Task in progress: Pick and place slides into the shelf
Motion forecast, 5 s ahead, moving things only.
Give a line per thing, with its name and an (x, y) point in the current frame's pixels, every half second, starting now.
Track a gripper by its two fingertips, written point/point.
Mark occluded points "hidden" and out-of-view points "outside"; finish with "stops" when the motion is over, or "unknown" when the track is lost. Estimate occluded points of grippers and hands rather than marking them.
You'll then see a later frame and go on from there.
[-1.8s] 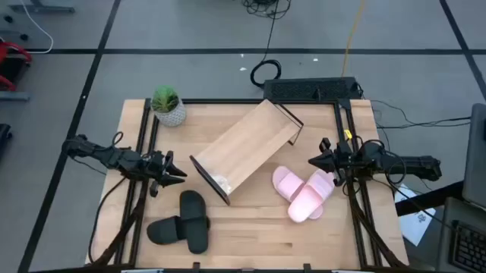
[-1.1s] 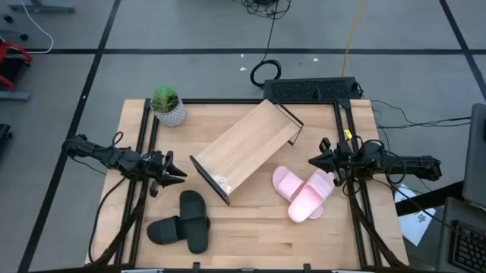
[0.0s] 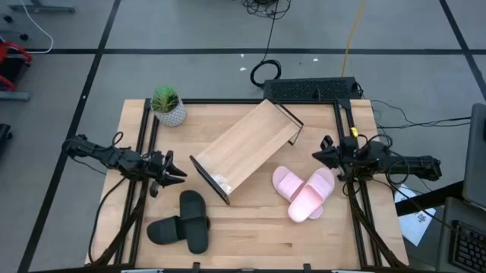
robot's left gripper: (187, 177)/(185, 182) (188, 170)/(187, 176) (178, 157)/(175, 162) (169, 152)/(164, 155) (166, 158)/(161, 162) (189, 207)/(186, 213) (185, 241)/(187, 246) (185, 236)/(188, 241) (188, 222)/(191, 227) (181, 201)/(184, 206) (184, 201)/(186, 206)
robot's right gripper: (314, 153)/(314, 153) (334, 126)/(334, 126) (344, 113)/(344, 113) (346, 112)/(346, 112) (374, 118)/(374, 118) (375, 114)/(375, 114) stops

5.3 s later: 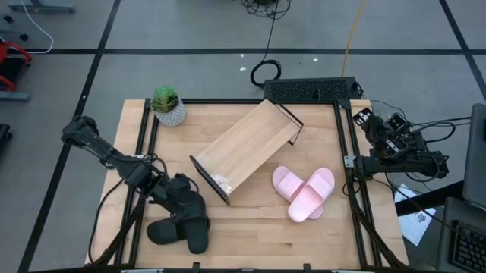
robot's left gripper: (182, 204)/(185, 209) (181, 228)/(184, 231) (185, 230)/(189, 232) (176, 196)/(180, 200) (184, 189)/(187, 194) (187, 196)/(189, 199) (189, 196)/(190, 200) (188, 197)/(189, 201) (191, 199)/(192, 203) (189, 204)/(190, 208) (188, 205)/(188, 209)
robot's right gripper: (372, 115)/(372, 115) (368, 109)/(368, 109) (365, 108)/(365, 108) (362, 109)/(362, 109) stops

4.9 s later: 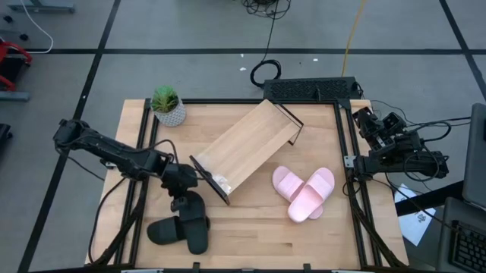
black slide sandal: (194, 222) (194, 222) (193, 226) (193, 226) (193, 227) (194, 228) (194, 225) (200, 217) (224, 187) (248, 158) (246, 153)
robot's left gripper: (188, 205)/(188, 209) (190, 207)/(190, 210) (187, 211)/(186, 214) (187, 211)/(186, 214) (186, 213)/(186, 213) (189, 216)/(189, 216) (186, 214)/(186, 214) (185, 201)/(185, 201) (220, 179)/(220, 179) (239, 143)/(239, 143) (234, 143)/(234, 143)

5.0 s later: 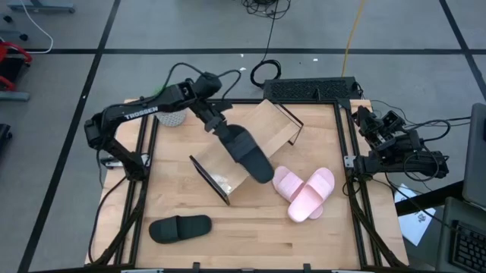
robot's left gripper: (234, 143)/(234, 143) (231, 135)/(231, 135) (228, 137)/(228, 137) (228, 140)/(228, 140) (230, 142)/(230, 142) (227, 138)/(227, 138) (226, 136)/(226, 136) (225, 134)/(226, 135) (223, 134)/(225, 136) (215, 125)/(217, 126) (171, 157)/(174, 160)

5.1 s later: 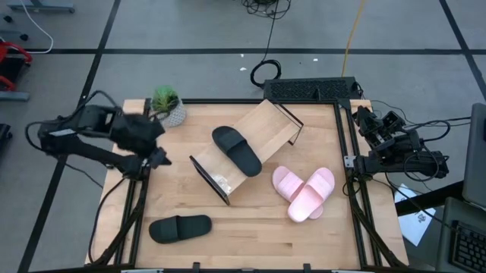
robot's left gripper: (169, 162)/(172, 165) (168, 203)/(173, 206) (160, 229)/(166, 229) (159, 238)/(164, 239) (161, 235)/(166, 236) (159, 239)/(164, 239) (155, 237)/(160, 237) (152, 237)/(158, 238) (156, 237)/(161, 238) (153, 239)/(158, 240) (135, 239)/(141, 241)

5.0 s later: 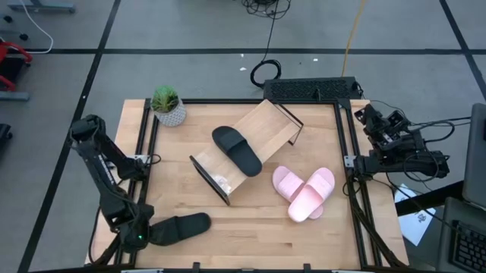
robot's left gripper: (135, 239)/(141, 241) (173, 220)/(178, 222) (169, 224)/(174, 225) (171, 225)/(176, 226) (172, 224)/(178, 225) (175, 234)/(180, 235) (177, 232)/(183, 233) (178, 237)/(183, 239) (181, 238)/(186, 239) (173, 228)/(179, 229) (173, 226)/(180, 228)

